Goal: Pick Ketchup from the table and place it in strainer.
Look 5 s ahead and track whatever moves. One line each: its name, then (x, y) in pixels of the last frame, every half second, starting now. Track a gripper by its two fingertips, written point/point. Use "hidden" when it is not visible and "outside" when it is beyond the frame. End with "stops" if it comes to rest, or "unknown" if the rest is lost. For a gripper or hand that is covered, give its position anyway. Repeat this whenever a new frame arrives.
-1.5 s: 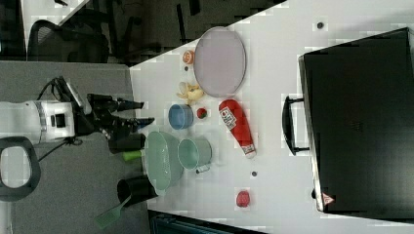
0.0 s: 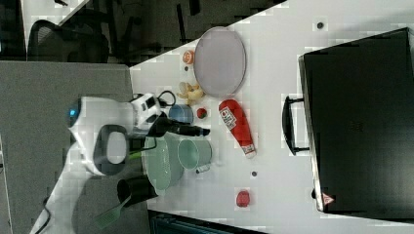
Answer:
red ketchup bottle: (237, 126) (237, 126) (237, 126) (236, 125) (233, 125) (230, 125) (194, 128) (145, 132) (144, 142) (154, 153) (162, 161)
robot gripper: (210, 132)/(204, 132) (222, 121)/(217, 120) (235, 117)/(228, 116) (248, 130)/(235, 127) (245, 130)/(232, 127) (242, 129)/(229, 126) (206, 132)/(193, 130) (158, 136)/(144, 136) (151, 146)/(141, 147) (155, 157)/(149, 158) (156, 162)/(153, 164)

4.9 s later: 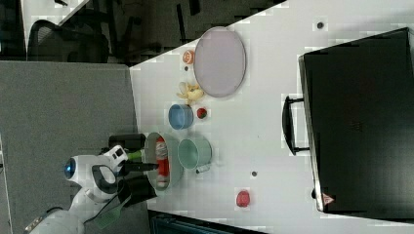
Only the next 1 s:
robot gripper: (158, 166)/(155, 166) (146, 149)/(148, 157) (134, 132)/(142, 149)

